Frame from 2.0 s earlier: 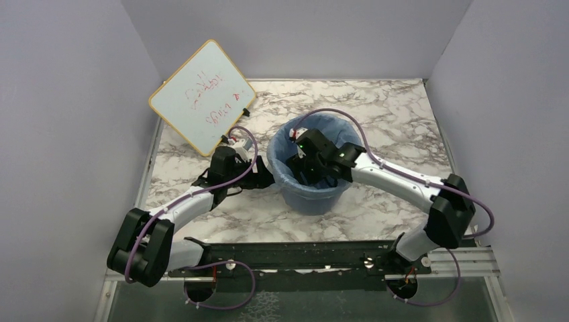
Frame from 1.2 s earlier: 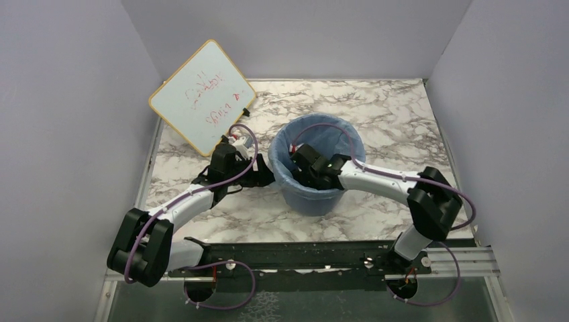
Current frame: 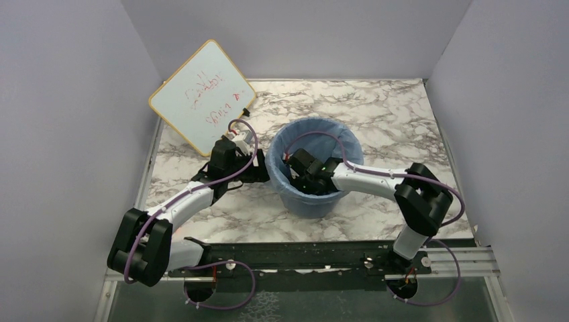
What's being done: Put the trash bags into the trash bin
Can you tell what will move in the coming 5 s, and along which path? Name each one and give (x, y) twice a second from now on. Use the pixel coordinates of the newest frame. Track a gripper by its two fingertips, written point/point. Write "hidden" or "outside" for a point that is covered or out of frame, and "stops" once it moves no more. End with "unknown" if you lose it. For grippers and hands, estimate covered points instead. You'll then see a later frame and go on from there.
robot's left gripper: (263, 172)/(277, 172) (262, 172)/(277, 172) (251, 168)/(271, 167) (231, 142)/(255, 141) (293, 123)/(315, 140) (317, 150)/(334, 173) (315, 163)/(330, 185) (311, 173)/(325, 193) (308, 182)/(322, 202) (308, 195)/(320, 212) (309, 194)/(321, 212)
robot's right gripper: (293, 207)/(307, 198) (290, 181)/(307, 171) (292, 145)/(316, 133) (373, 98)/(403, 104) (369, 149)/(386, 161) (357, 162)/(371, 173) (349, 166)/(358, 177) (347, 169)/(355, 180) (347, 170)/(354, 181) (346, 172)/(353, 183) (345, 180)/(352, 190)

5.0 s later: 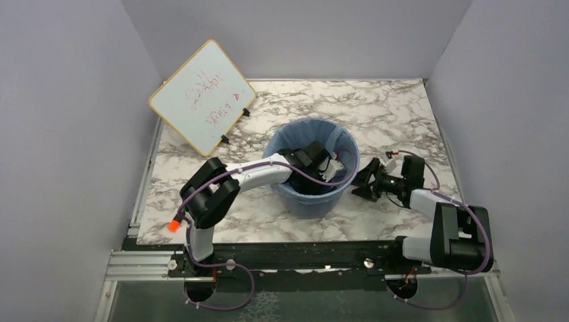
robot's left gripper: (309, 194)/(321, 212) (310, 192)/(322, 210) (313, 185)/(325, 204) (311, 191)/(323, 209) (310, 192)/(322, 210) (309, 193)/(321, 211) (309, 191)/(321, 209) (314, 175)/(326, 195) (306, 140)/(326, 161) (249, 113)/(278, 121) (228, 137)/(253, 134)
robot's right gripper: (345, 180)/(352, 191) (356, 165)/(368, 176) (348, 172)/(356, 183) (348, 172)/(356, 182) (349, 170)/(357, 181) (346, 178)/(353, 190) (347, 174)/(355, 186) (347, 176)/(354, 188) (359, 161)/(371, 172) (368, 139)/(384, 142) (366, 124)/(381, 117)

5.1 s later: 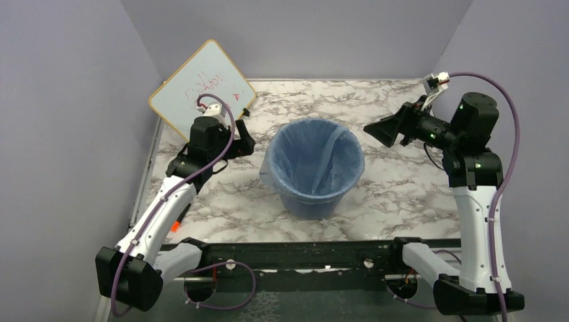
robot's left gripper: (229, 144)/(254, 140) (236, 158)/(258, 154) (240, 171)/(261, 167) (251, 172)/(270, 170) (255, 178)/(273, 176) (255, 178)/(273, 177) (255, 178)/(273, 177) (261, 166)/(277, 164) (260, 167)/(277, 165) (259, 172)/(276, 170) (258, 173)/(276, 172)
robot's right gripper: (364, 127)/(378, 121) (307, 161)/(324, 150) (302, 184)/(319, 170) (306, 205)/(322, 191) (307, 217)/(323, 204) (298, 200)/(315, 186) (301, 211)/(318, 198) (304, 185)/(324, 174) (302, 183)/(322, 171) (304, 186)/(322, 175) (307, 203)/(325, 192)

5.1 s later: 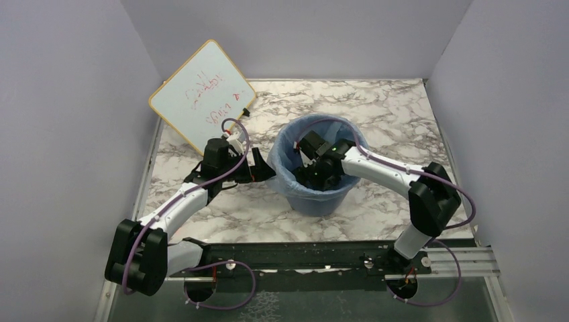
robot's right gripper: (307, 199)/(324, 188) (308, 191)/(325, 180) (308, 200)/(325, 189) (308, 204)/(323, 193) (312, 217)/(327, 206) (309, 210)/(324, 198) (306, 196)/(322, 184) (315, 210)/(329, 199) (317, 217)/(331, 206) (313, 208)/(327, 197) (306, 178)/(323, 166)

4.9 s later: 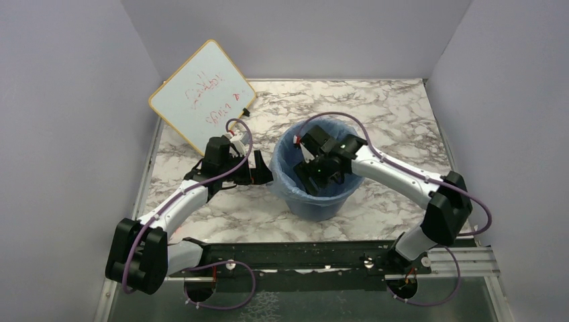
blue trash bin: (319, 169) (319, 169) (319, 169) (319, 169) (318, 169) (317, 169) (317, 169) (312, 165) (311, 160) (311, 155) (311, 151)
translucent blue trash bag: (319, 163) (319, 163) (319, 163) (318, 163) (317, 163) (316, 163) (316, 163) (311, 158) (310, 153) (310, 148) (310, 144)
robot's left gripper: (257, 177)/(275, 177) (258, 175)/(276, 175) (255, 172)/(274, 171) (242, 170)/(263, 165) (238, 174)/(258, 168) (247, 179)/(266, 177) (258, 197)/(271, 200) (280, 221)/(289, 230) (283, 193)/(300, 199) (264, 182)/(287, 185) (263, 186)/(285, 189)
robot's right gripper: (309, 194)/(325, 182) (308, 153)/(327, 142) (379, 119)/(405, 122) (374, 170)/(392, 181) (354, 191)/(367, 202) (344, 202)/(354, 210) (340, 205)/(343, 211) (338, 197)/(338, 205) (337, 188)/(340, 198) (345, 174)/(357, 185) (344, 176)/(356, 182)

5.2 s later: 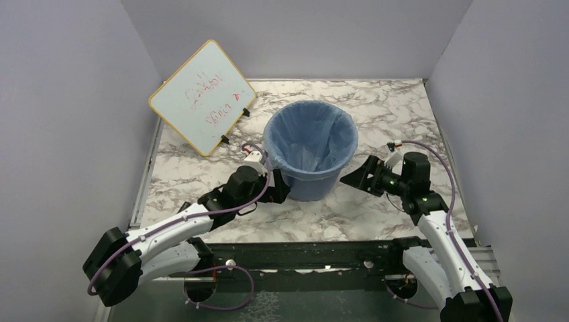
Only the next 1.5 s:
robot's left gripper: (267, 184)/(289, 188) (268, 184)/(290, 188) (234, 156)/(262, 160) (196, 134)/(224, 128)
robot's right gripper: (342, 178)/(355, 184) (363, 160)/(382, 171) (375, 137)/(399, 140) (375, 132)/(400, 134)

